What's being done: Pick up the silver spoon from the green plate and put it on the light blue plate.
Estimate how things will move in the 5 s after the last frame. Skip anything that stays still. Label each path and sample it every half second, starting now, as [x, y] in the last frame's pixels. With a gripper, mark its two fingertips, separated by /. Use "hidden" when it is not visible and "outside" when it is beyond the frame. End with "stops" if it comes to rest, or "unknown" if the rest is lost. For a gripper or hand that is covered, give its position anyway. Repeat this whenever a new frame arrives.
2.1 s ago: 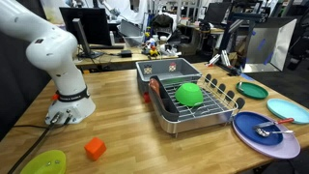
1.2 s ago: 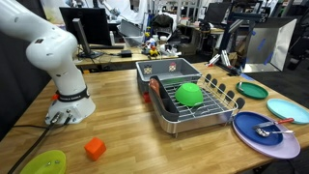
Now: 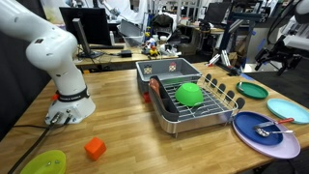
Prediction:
gripper: [277, 75]/[257, 70] [274, 78]/[254, 73] [274, 78]/[254, 73] [268, 79]/[251, 73] [259, 81]/[244, 75] [255, 84]/[241, 78] [254, 84]/[241, 78] [256, 88]/[242, 81] [253, 90]/[239, 84] stops

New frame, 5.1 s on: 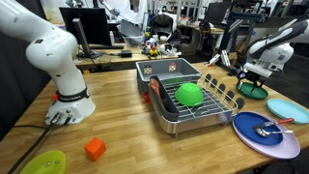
silver spoon: [240, 87] [241, 87] [241, 87] [241, 87] [242, 87] [243, 86] [245, 83] [255, 84] [271, 92] [284, 99] [286, 103]
dark green plate: [252, 90] [252, 90] [251, 90] [247, 89] [244, 88] stops
gripper: [251, 91]/[238, 85] [253, 92]/[240, 86] [253, 93]/[240, 87] [248, 91]/[241, 88] [245, 90]/[243, 88] [244, 89]/[243, 88] [246, 85]/[244, 84] [255, 85]/[253, 84] [273, 93]/[271, 93] [286, 101]/[284, 100] [289, 107]/[287, 106]

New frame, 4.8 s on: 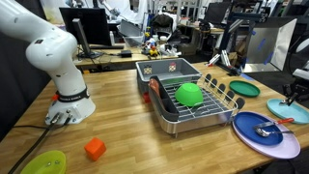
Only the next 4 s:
gripper: [288, 105]/[286, 104] [289, 106]/[287, 105] [287, 107]/[285, 106] [287, 107]/[285, 106] [290, 106]/[281, 99] [293, 95]/[280, 83] [289, 90]/[276, 77] [282, 97]/[268, 84] [286, 101]/[271, 90]

